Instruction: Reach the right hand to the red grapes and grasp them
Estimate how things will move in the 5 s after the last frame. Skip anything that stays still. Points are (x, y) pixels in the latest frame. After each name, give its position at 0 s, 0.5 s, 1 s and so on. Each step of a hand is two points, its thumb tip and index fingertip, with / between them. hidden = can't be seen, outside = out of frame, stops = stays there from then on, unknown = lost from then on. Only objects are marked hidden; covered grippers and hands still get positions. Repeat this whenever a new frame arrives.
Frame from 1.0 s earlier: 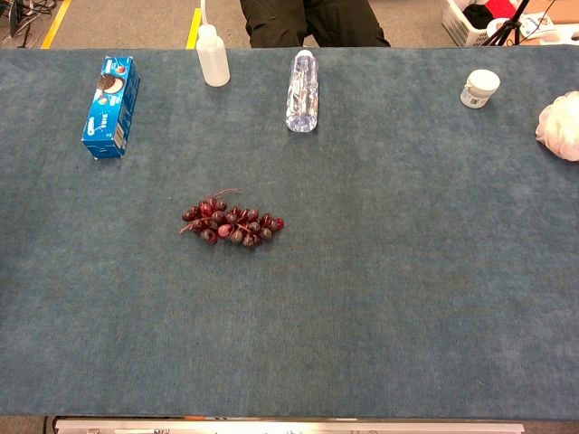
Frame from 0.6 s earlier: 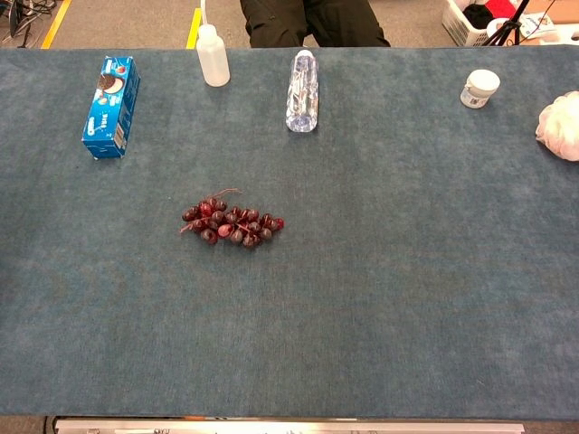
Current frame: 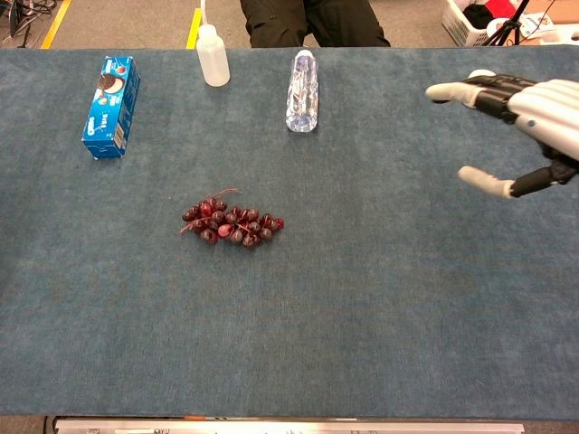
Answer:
white robot hand: (461, 172)/(428, 92) (309, 209)/(267, 147) (237, 237)/(199, 187) (231, 251)/(198, 209) (227, 246)/(193, 202) (236, 261)/(199, 218) (233, 255)/(198, 214) (285, 204)/(255, 152) (382, 159)/(367, 88) outside outside

